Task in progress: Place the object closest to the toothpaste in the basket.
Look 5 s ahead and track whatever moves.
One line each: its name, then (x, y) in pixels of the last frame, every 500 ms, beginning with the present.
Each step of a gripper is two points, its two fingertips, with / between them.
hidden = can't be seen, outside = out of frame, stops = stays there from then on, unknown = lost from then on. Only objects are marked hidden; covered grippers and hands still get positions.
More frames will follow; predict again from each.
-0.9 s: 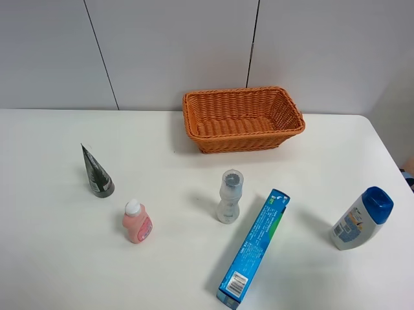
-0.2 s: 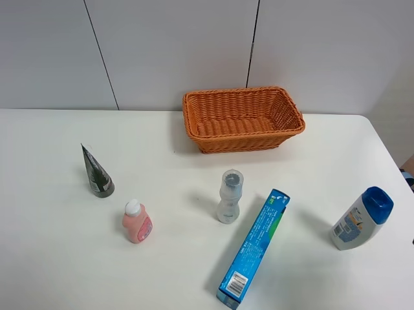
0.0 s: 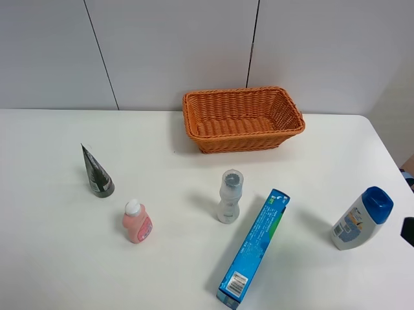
white bottle with clear cap: (230, 197) (230, 197) (230, 197) (230, 197) (230, 197) (230, 197) (229, 197) (230, 188) (235, 143) (240, 98) (272, 91)
black robot gripper: (401, 235)/(406, 219) (316, 225)/(313, 213) (257, 227)/(261, 212) (234, 226)/(234, 211) (227, 222)/(224, 207) (223, 219)/(220, 205) (219, 217)/(215, 204) (216, 206)/(213, 193) (219, 160)/(218, 142) (221, 114)/(223, 91) (250, 92)/(258, 79)

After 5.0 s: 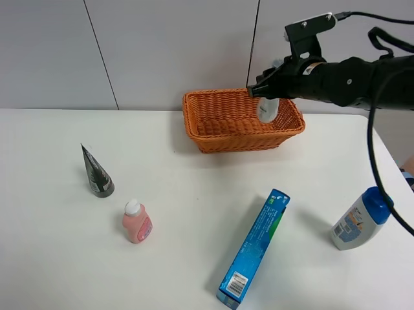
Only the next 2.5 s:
white bottle with clear cap: (272, 91) (275, 121) stops
black robot gripper: (250, 92)/(258, 79) (253, 72)/(256, 58) outside outside outside outside

